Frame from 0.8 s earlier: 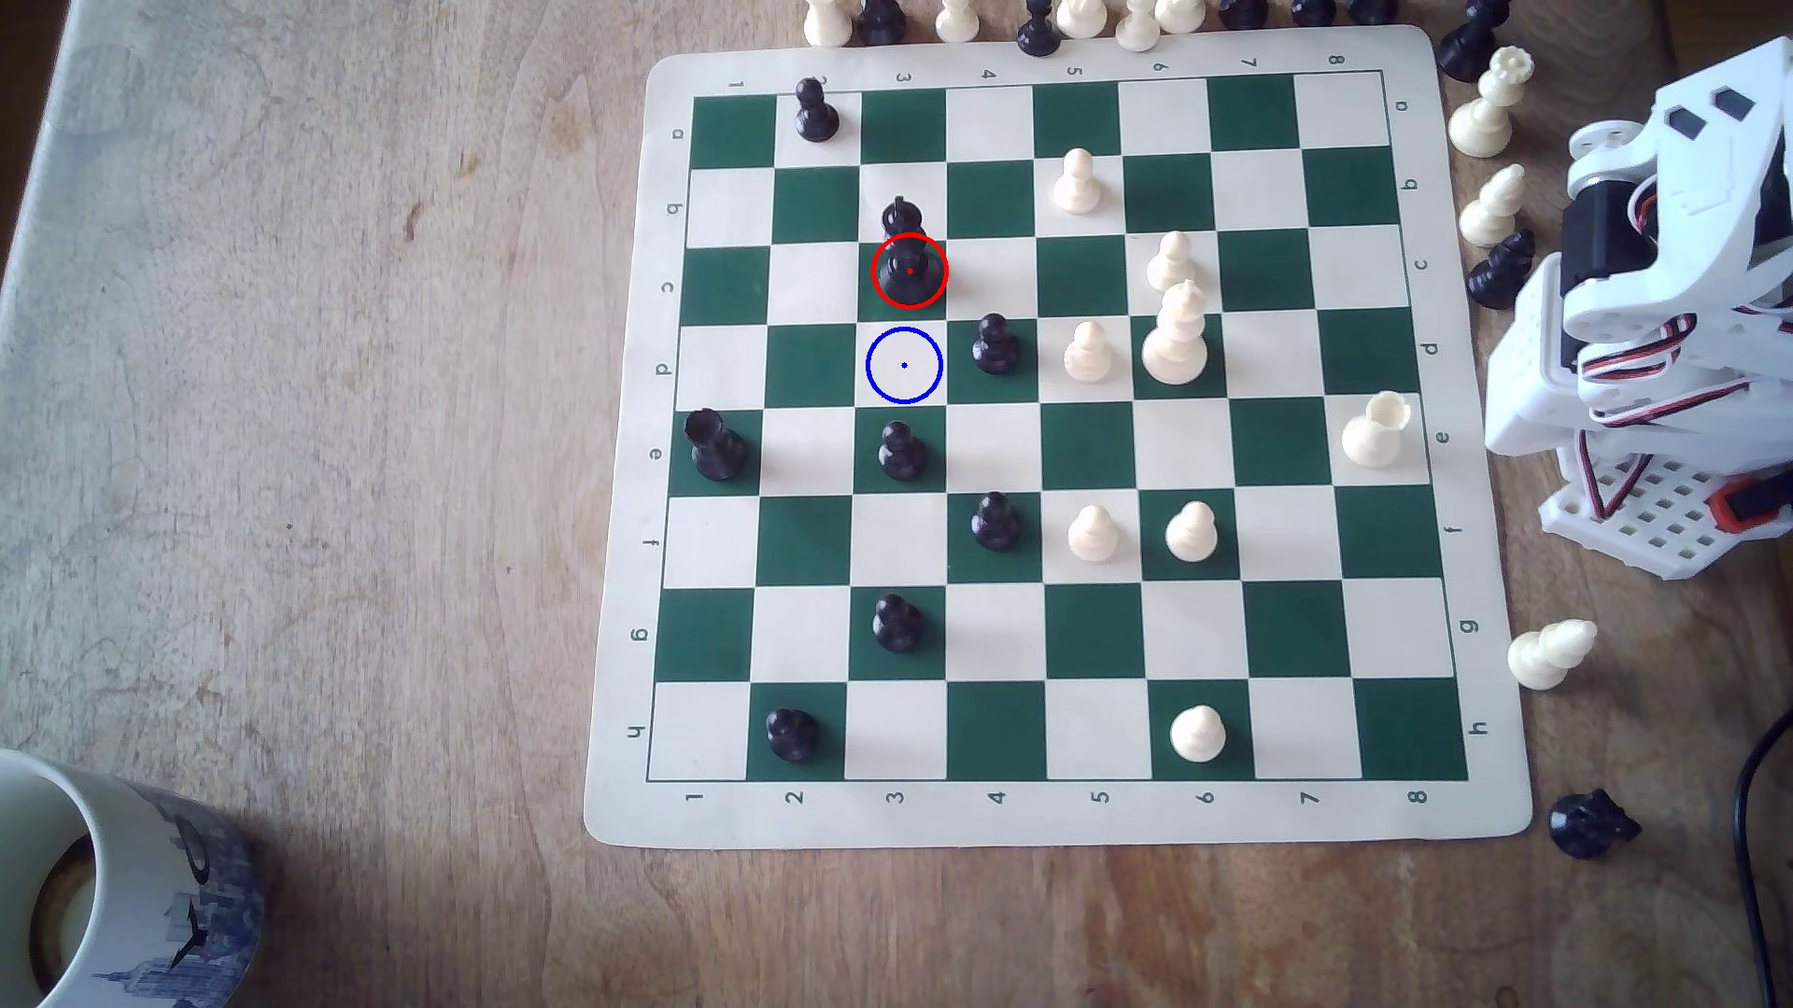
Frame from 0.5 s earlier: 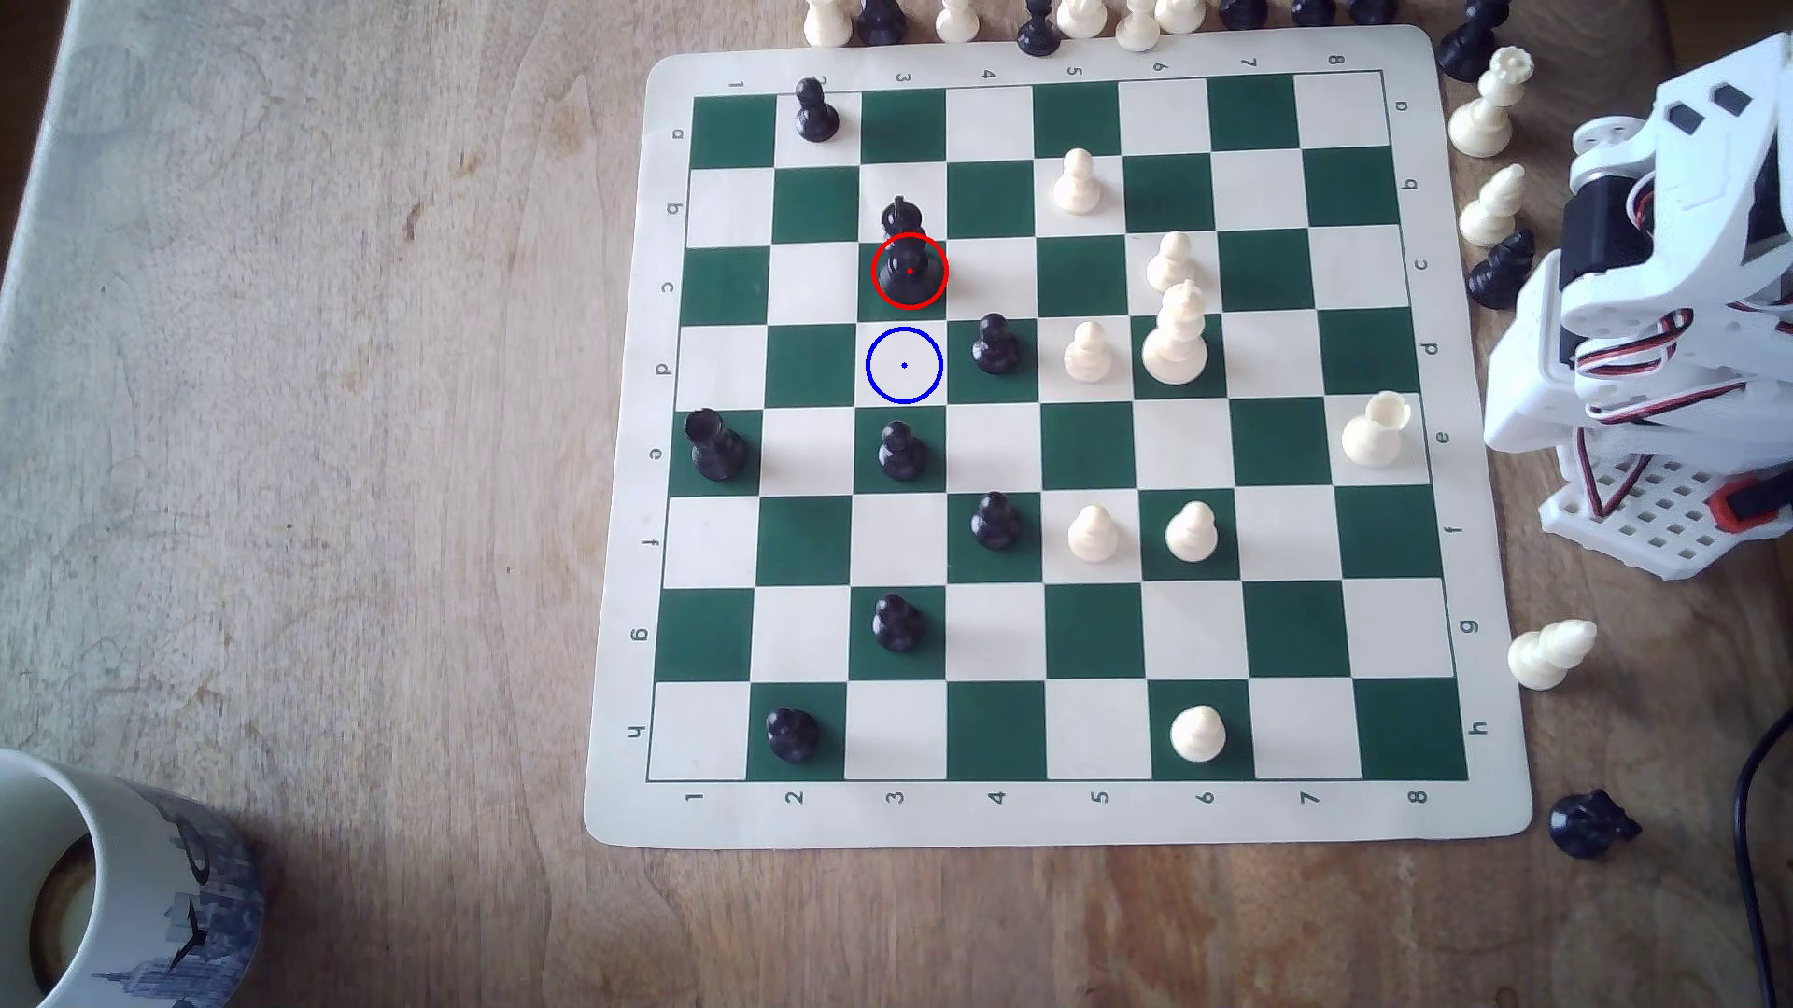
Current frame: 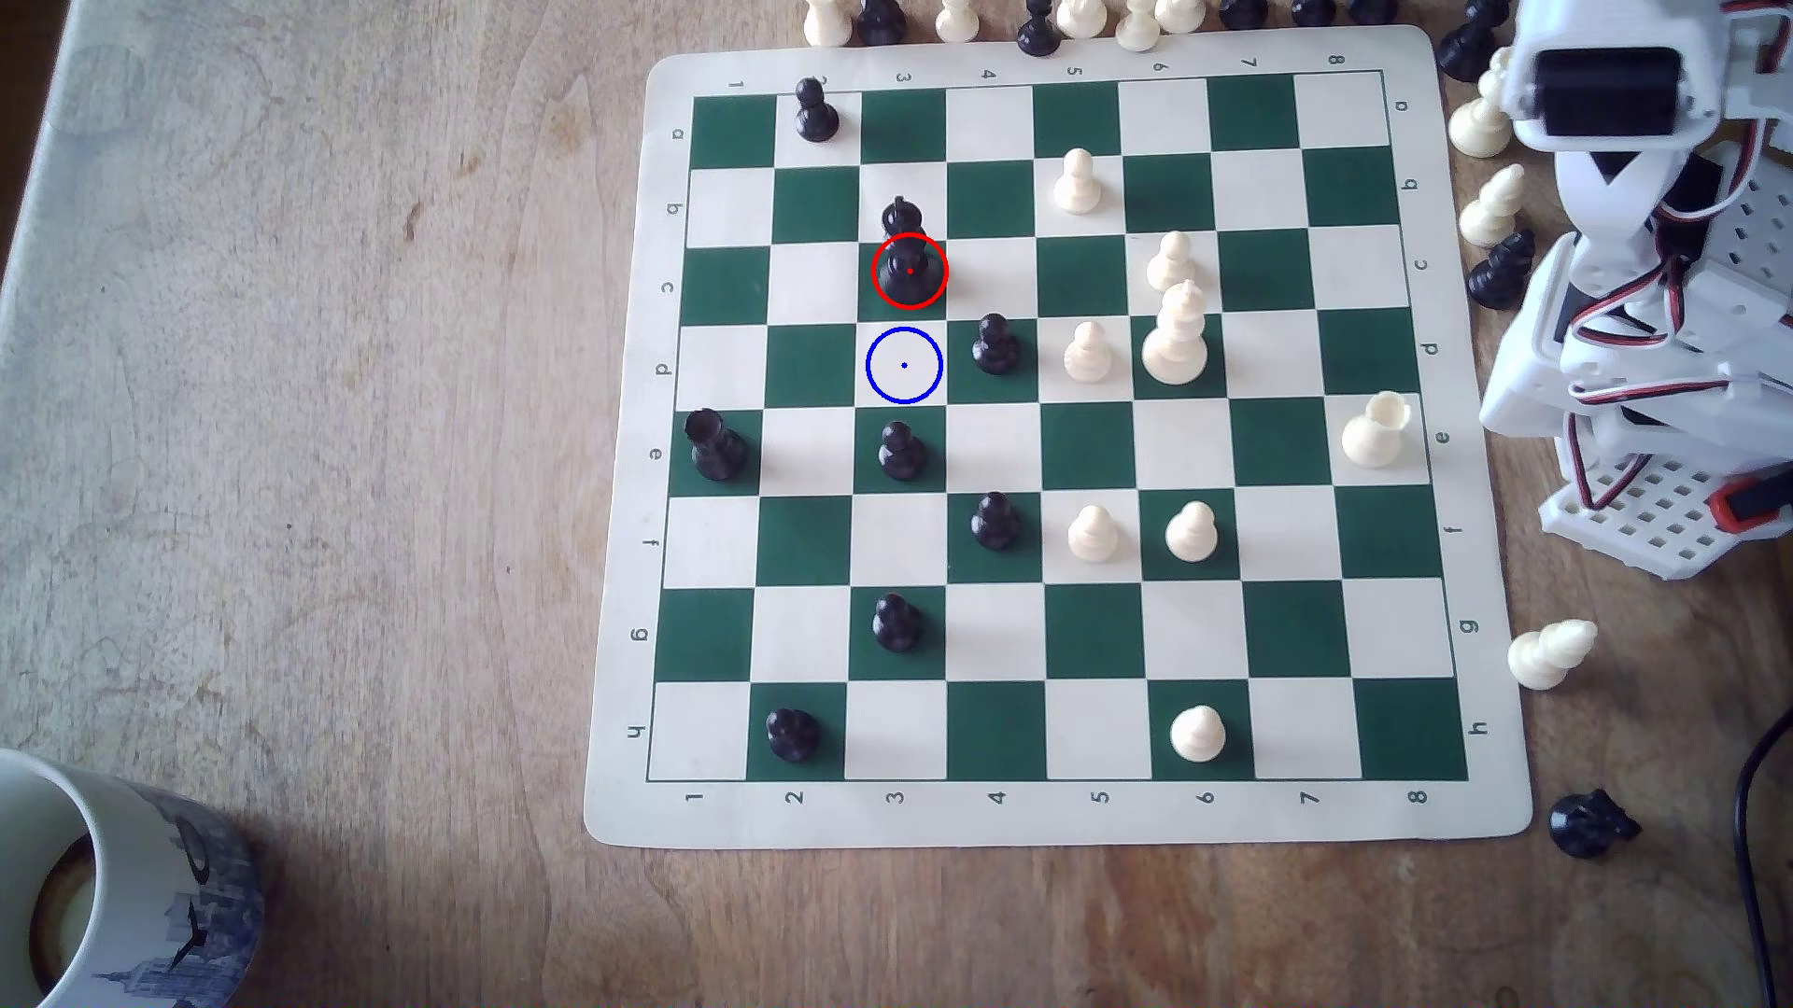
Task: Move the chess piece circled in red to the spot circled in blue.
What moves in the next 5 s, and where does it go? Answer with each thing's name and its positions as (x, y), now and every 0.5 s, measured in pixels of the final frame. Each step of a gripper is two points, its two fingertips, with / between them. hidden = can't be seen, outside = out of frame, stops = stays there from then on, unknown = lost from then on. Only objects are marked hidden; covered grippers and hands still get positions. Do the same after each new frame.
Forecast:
gripper: outside outside outside (961, 63)/(970, 49) (934, 180)/(953, 141) (900, 202)/(922, 151) (897, 238)/(917, 187) (881, 249)/(900, 204) (873, 248)/(892, 205) (875, 262)/(892, 223) (875, 261)/(887, 235)

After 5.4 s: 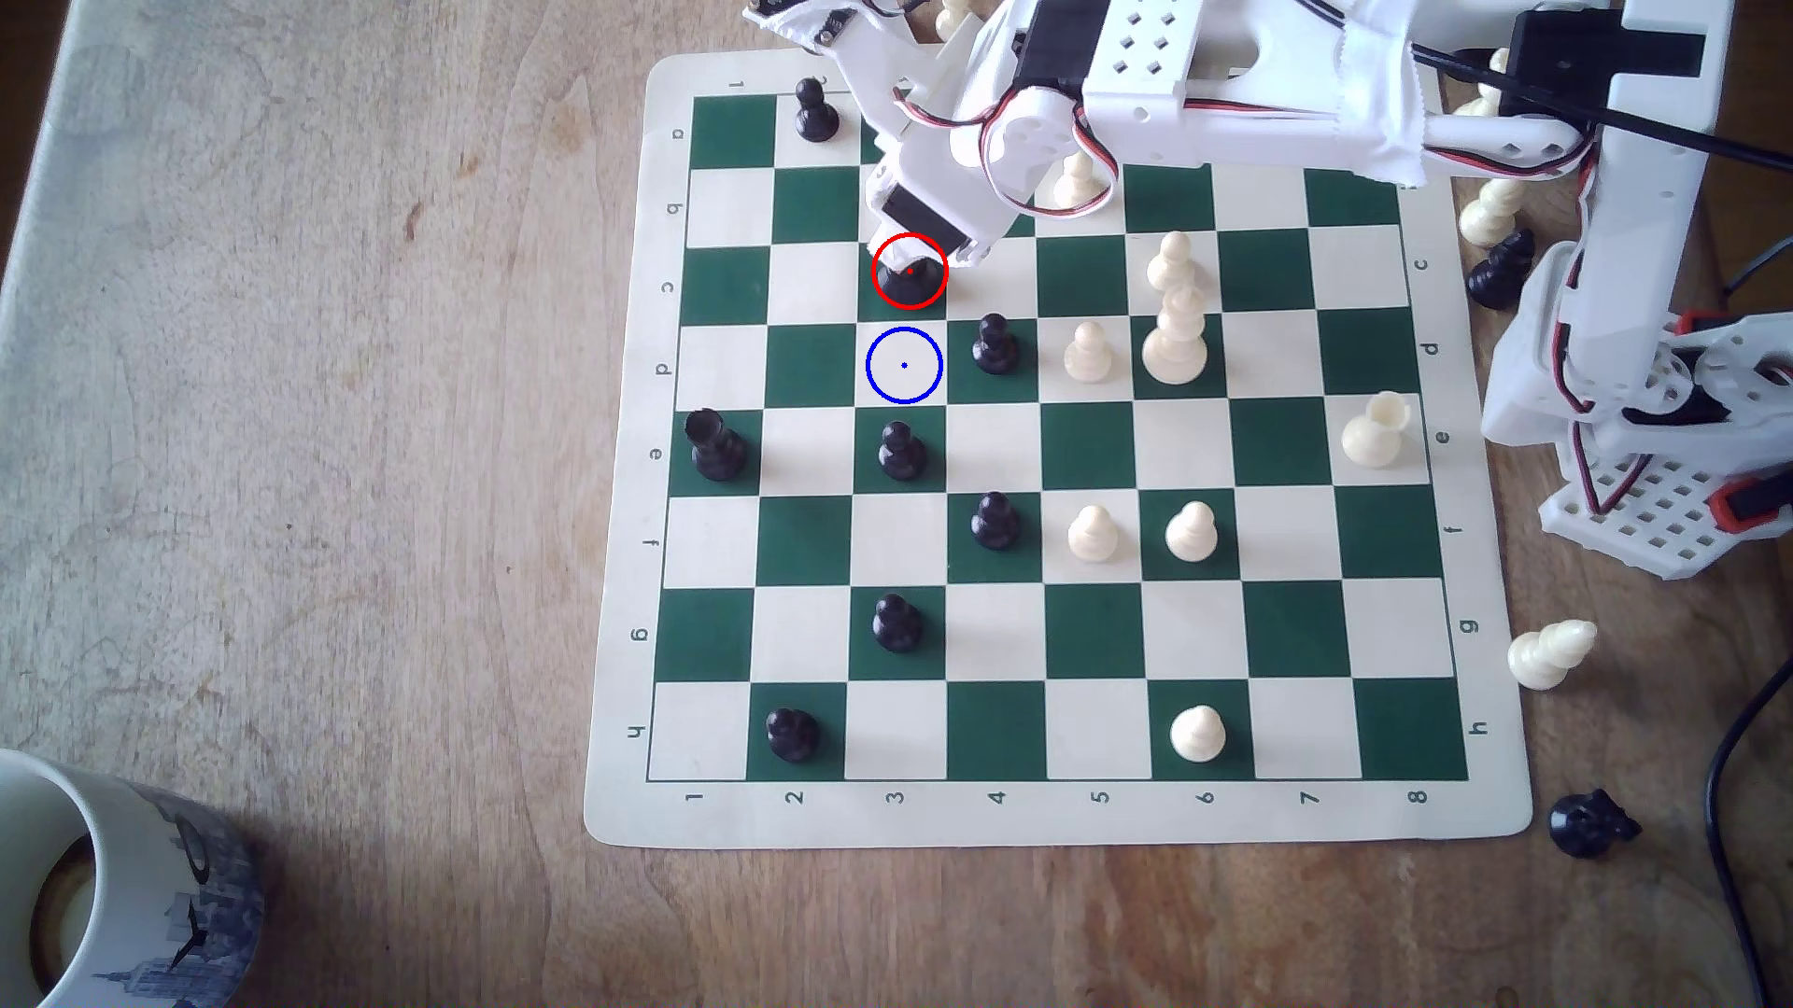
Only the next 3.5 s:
black chess king: (908, 269) (905, 252) (891, 274) (891, 347) stops
gripper: (872, 257)/(879, 239) (872, 234)/(880, 218) (849, 264)/(855, 248) (858, 339)/(863, 323) (868, 333)/(873, 317) (870, 329)/(875, 313) (868, 336)/(873, 321) (865, 346)/(870, 330)

